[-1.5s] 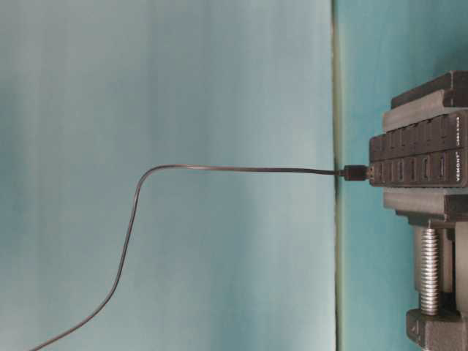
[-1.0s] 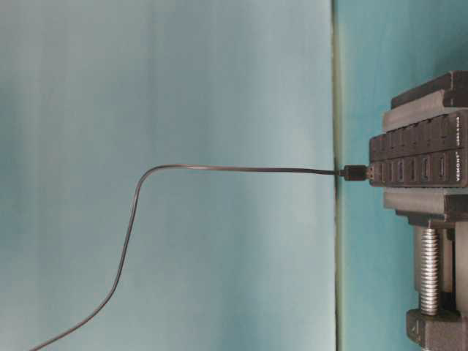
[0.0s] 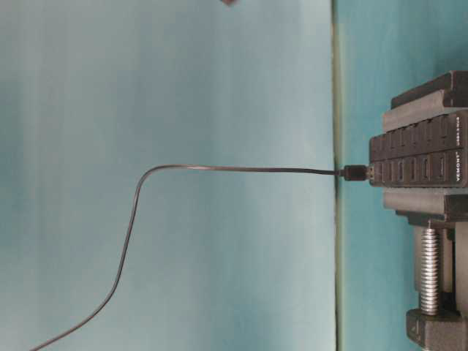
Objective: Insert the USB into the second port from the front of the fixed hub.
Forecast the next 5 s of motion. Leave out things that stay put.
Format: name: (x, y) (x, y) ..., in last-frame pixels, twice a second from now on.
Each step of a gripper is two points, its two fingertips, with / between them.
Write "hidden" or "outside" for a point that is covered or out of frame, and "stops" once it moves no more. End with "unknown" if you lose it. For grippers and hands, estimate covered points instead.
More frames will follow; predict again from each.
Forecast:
robot's right gripper: outside (266, 34)/(266, 34) (291, 75)/(291, 75) (306, 120)/(306, 119) (325, 149)/(325, 149) (333, 154)/(332, 154) (326, 170)/(322, 167) (348, 176)/(323, 163) (359, 186)/(333, 172) (360, 185)/(340, 174) (355, 186)/(342, 179)

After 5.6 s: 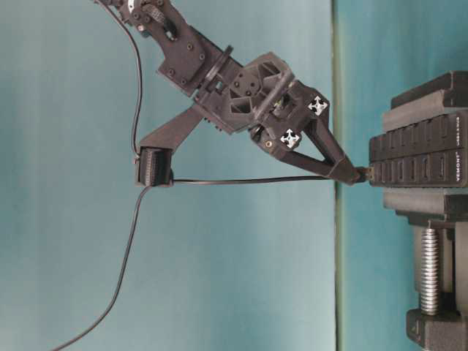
black USB plug with cable: (357, 175) (355, 175) (344, 177) (326, 176) (309, 170) (298, 170) (302, 174) (323, 170) (356, 169) (388, 167) (396, 167)
robot's right gripper: (351, 184)/(349, 183) (350, 184)/(348, 183) (340, 183)/(338, 183) (318, 184)/(316, 183) (302, 176)/(301, 175) (289, 176)/(287, 175) (292, 179)/(291, 179) (310, 172)/(308, 172) (359, 177)/(357, 177) (377, 176)/(375, 176) (386, 176)/(384, 176)

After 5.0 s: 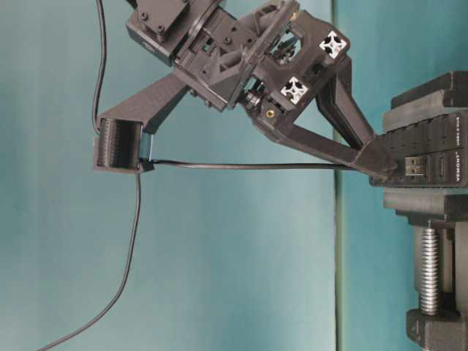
black USB plug with cable: (396, 167) (399, 167) (400, 175) (400, 171) (400, 165) (405, 167) (409, 170) (411, 169) stops
robot's right gripper: (386, 176)/(384, 176) (390, 177)/(388, 176) (397, 179)/(395, 178) (401, 169)/(398, 169) (401, 159)/(398, 159) (402, 169)/(399, 169) (405, 174)/(402, 174) (412, 168)/(409, 168) (422, 166)/(419, 166) (427, 166)/(423, 166) (427, 165)/(423, 165)

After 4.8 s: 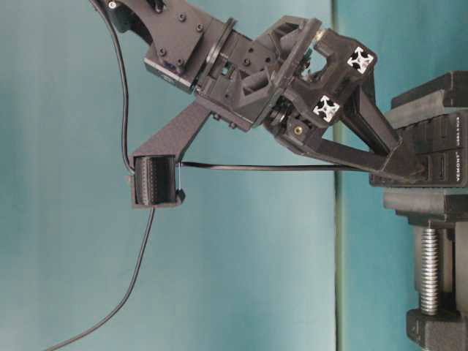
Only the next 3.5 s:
robot's right gripper: (428, 164)/(424, 164) (434, 164)/(422, 164) (452, 165)/(407, 164) (433, 165)/(391, 164) (397, 145)/(362, 147) (359, 111)/(333, 118) (332, 89)/(312, 101) (332, 85)/(311, 97)

